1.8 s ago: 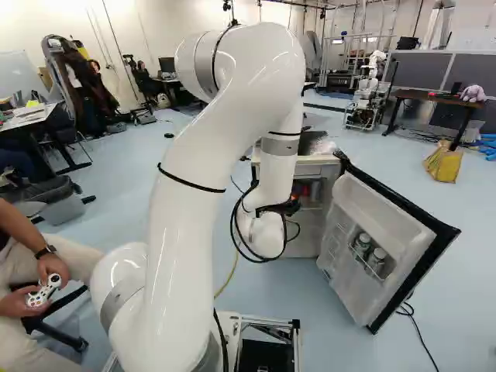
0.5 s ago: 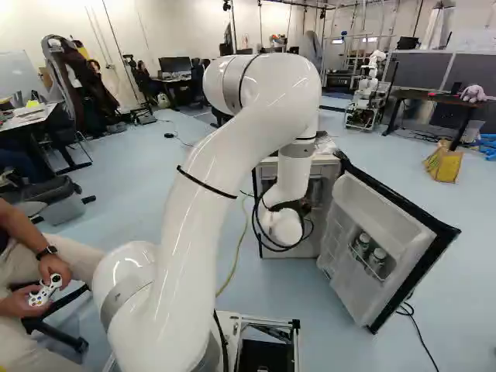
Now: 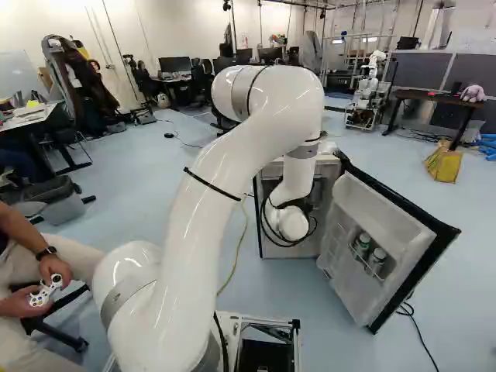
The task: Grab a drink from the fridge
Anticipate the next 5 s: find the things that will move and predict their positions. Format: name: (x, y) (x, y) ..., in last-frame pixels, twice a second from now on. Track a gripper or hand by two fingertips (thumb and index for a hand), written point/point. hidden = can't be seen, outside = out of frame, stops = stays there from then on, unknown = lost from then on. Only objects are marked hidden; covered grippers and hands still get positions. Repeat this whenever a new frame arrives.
robot's right gripper: (277, 204)/(304, 205) (279, 205)/(305, 204) (281, 200)/(306, 199) (282, 196)/(306, 194) (283, 201)/(307, 199) (283, 205)/(306, 203) (284, 204)/(305, 203) (284, 204)/(304, 203) stops

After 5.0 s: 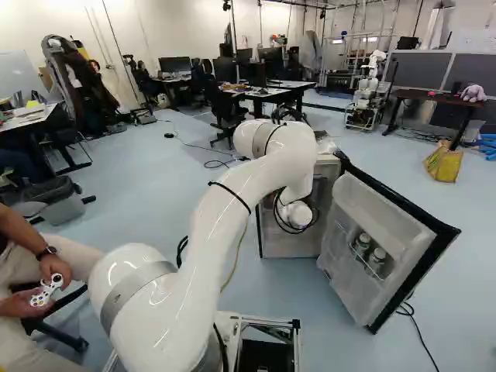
human hand on the left: (42, 291)/(54, 303) (42, 291)/(54, 303) (42, 291)/(54, 302) (42, 291)/(54, 302) (43, 291)/(54, 302) (44, 291)/(54, 302) (43, 293)/(54, 302) (36, 298)/(54, 303) (36, 297)/(55, 302) (40, 297)/(57, 303) (56, 300)/(70, 306)
human hand on the right: (48, 281)/(64, 287) (49, 282)/(64, 287) (49, 282)/(64, 288) (49, 282)/(64, 287) (49, 282)/(64, 287) (49, 282)/(64, 287) (50, 281)/(64, 287) (49, 281)/(64, 287) (47, 281)/(64, 287) (49, 281)/(66, 287) (62, 282)/(77, 288)

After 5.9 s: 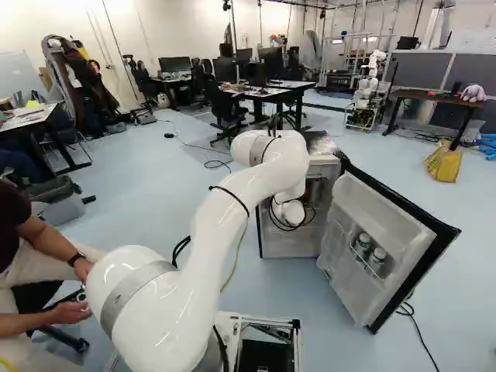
human hand on the left: (85, 305)/(92, 312) (89, 307)/(97, 317) (94, 310)/(102, 322) (96, 311)/(105, 325) stops
human hand on the right: (85, 284)/(98, 289) (91, 288)/(104, 293) (97, 292)/(110, 296) (100, 295)/(114, 298) stops
robot's right gripper: (290, 199)/(302, 198) (285, 199)/(307, 199) (285, 199)/(307, 199) (283, 199)/(306, 199) (281, 201)/(304, 201) (277, 201)/(301, 200) (274, 201)/(297, 200) (272, 202)/(294, 200) (274, 200)/(296, 198) stops

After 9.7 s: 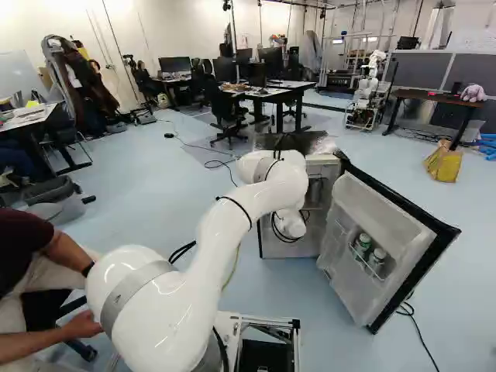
human hand on the left: (95, 311)/(105, 326) (94, 313)/(105, 327) (94, 315)/(104, 327) (94, 316)/(104, 327) (95, 315)/(105, 327) (96, 314)/(106, 327) (96, 310)/(105, 325) (89, 302)/(100, 316) (67, 295)/(78, 310) (42, 289)/(52, 304) (38, 290)/(51, 304)
human hand on the right: (101, 295)/(115, 299) (100, 295)/(114, 299) (100, 295)/(114, 299) (100, 295)/(114, 299) (100, 295)/(114, 299) (101, 295)/(115, 299) (97, 295)/(112, 299) (87, 296)/(104, 294) (68, 290)/(85, 291) (45, 283)/(64, 289) (43, 282)/(62, 288)
robot's right gripper: (278, 194)/(292, 192) (276, 193)/(290, 191) (279, 192)/(286, 191) (279, 194)/(286, 193) (279, 198)/(286, 197) (281, 201)/(288, 201) (283, 203)/(291, 203) (286, 204)/(295, 205) (289, 206)/(298, 206) (290, 202)/(300, 203) (291, 196)/(300, 197)

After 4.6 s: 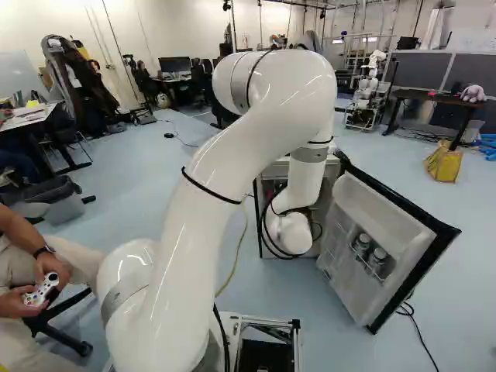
human hand on the left: (36, 288)/(47, 303) (39, 290)/(52, 304) (42, 291)/(55, 305) (45, 291)/(57, 305) stops
human hand on the right: (41, 281)/(60, 288) (44, 282)/(63, 288) (47, 282)/(65, 288) (49, 282)/(66, 287) stops
robot's right gripper: (290, 201)/(300, 202) (291, 195)/(300, 195) (291, 190)/(301, 191) (292, 187)/(302, 187) (292, 180)/(302, 180) (293, 172)/(303, 171) (293, 165)/(304, 164) (294, 158)/(304, 156) (295, 151)/(305, 149) (294, 144)/(304, 141) (291, 140)/(301, 137)

